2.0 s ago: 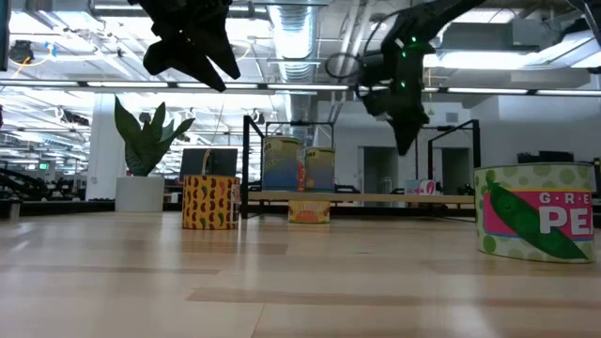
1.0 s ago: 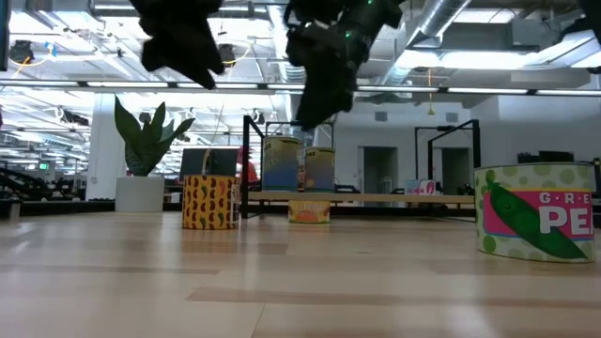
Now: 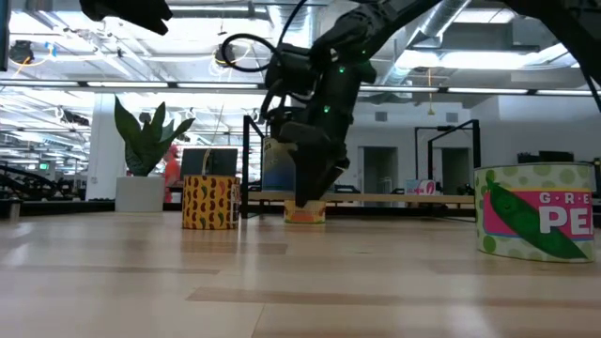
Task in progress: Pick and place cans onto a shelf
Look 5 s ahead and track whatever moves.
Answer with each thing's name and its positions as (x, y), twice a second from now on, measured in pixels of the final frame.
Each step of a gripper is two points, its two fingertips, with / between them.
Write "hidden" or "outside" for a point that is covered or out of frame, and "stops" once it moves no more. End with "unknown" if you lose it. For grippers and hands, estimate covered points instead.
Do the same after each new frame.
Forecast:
short orange can: (305, 211) (342, 177) (379, 142) (409, 136) (431, 154) (436, 186) stops
robot's left gripper: (167, 32)/(170, 20) (171, 26)/(175, 14) (172, 25)/(177, 13) (173, 24)/(178, 12) (179, 21)/(187, 9) (183, 24)/(192, 12) stops
robot's right gripper: (304, 214)/(313, 215) (323, 220)/(326, 219) (360, 155)/(360, 155) (406, 99)/(406, 99) (423, 153)/(423, 153) (424, 184)/(424, 183) (423, 183)/(425, 182) (427, 183)/(429, 182) (427, 183)/(429, 182) (424, 183)/(428, 181) (414, 157)/(423, 155)

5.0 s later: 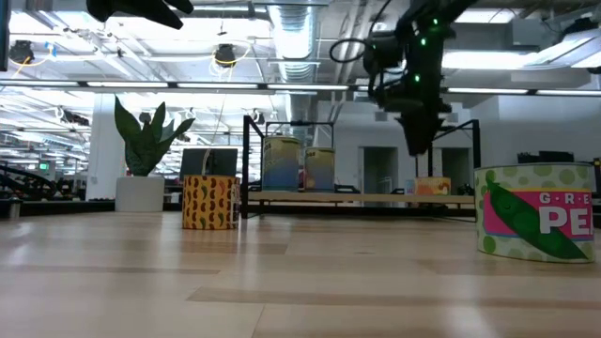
green peas can: (534, 212) (534, 212) (534, 212) (534, 212) (534, 212) (534, 212) (539, 213) (509, 196) (429, 149) (382, 126) (377, 151)
robot's right gripper: (414, 157)/(423, 155) (432, 120)/(443, 125) (460, 80)/(464, 94) (498, 113)/(501, 124) (513, 150)/(513, 160) (519, 171)/(518, 180) (537, 188)/(534, 197) (518, 193)/(518, 194) (432, 117)/(433, 117) (393, 111)/(393, 111) (383, 139)/(384, 139)

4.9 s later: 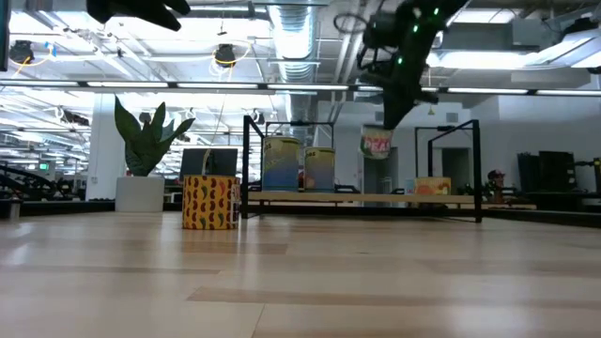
green peas can: (377, 142) (371, 174) (367, 181) (373, 181) stops
yellow chili pepper can: (210, 202) (210, 202) (210, 202) (210, 202) (210, 202) (210, 202) (210, 202) (211, 202) (219, 202) (237, 201) (273, 186)
robot's left gripper: (180, 28)/(187, 15) (181, 26)/(189, 13) (180, 27)/(188, 14) (180, 28)/(188, 14) (179, 28)/(186, 15) (178, 24)/(185, 10) (153, 4)/outside (151, 0)/outside (151, 0)/outside outside outside
robot's right gripper: (383, 129)/(384, 130) (376, 163)/(376, 163) (370, 174)/(375, 174) (372, 160)/(377, 160) (369, 136)/(373, 138) (292, 63)/(294, 70) (221, 71)/(226, 81) (189, 131)/(197, 145) (209, 174)/(216, 178) (240, 190)/(243, 189) (241, 167)/(241, 167)

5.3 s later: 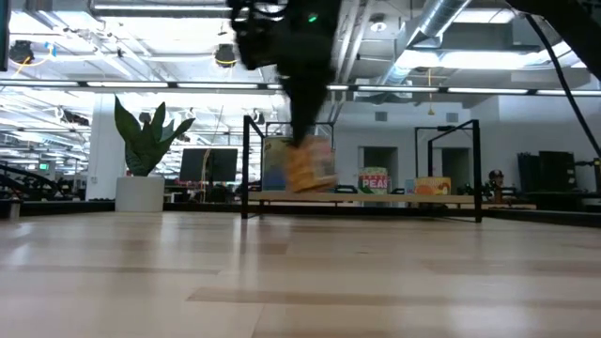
yellow chili pepper can: (311, 165) (400, 105) (392, 126) (384, 148) (377, 169) (380, 177) (382, 178) (381, 176) (380, 168) (380, 176) (380, 178)
robot's right gripper: (299, 147)/(299, 147) (388, 92)/(388, 92) (373, 138)/(374, 138) (371, 154)/(371, 154) (366, 156)/(366, 156) (368, 165)/(368, 165) (372, 167)/(373, 167) (370, 167)/(372, 166) (368, 154)/(369, 153) (370, 163)/(371, 163) (368, 168)/(371, 167)

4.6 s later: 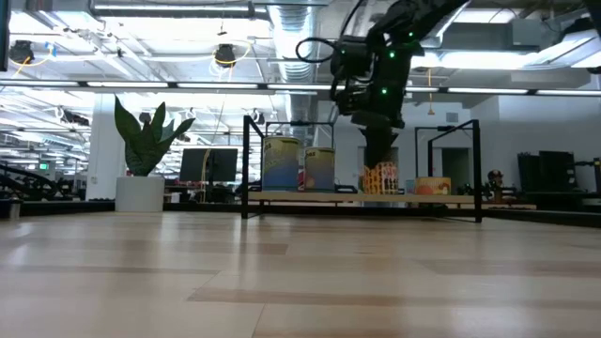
robot's left gripper: outside outside outside outside (139, 5)/outside (132, 37)/(115, 11) (146, 67)/(132, 46) (155, 75)/(143, 58) (155, 68)/(144, 50) (156, 67)/(146, 49) (160, 83)/(155, 68)
robot's right gripper: (370, 169)/(372, 168) (368, 168)/(371, 167) (365, 147)/(372, 146) (416, 106)/(420, 107) (433, 54)/(428, 73) (452, 84)/(445, 101) (470, 76)/(459, 94) (474, 72)/(463, 88) (477, 81)/(469, 96) (482, 79)/(473, 94) (482, 80)/(473, 95)

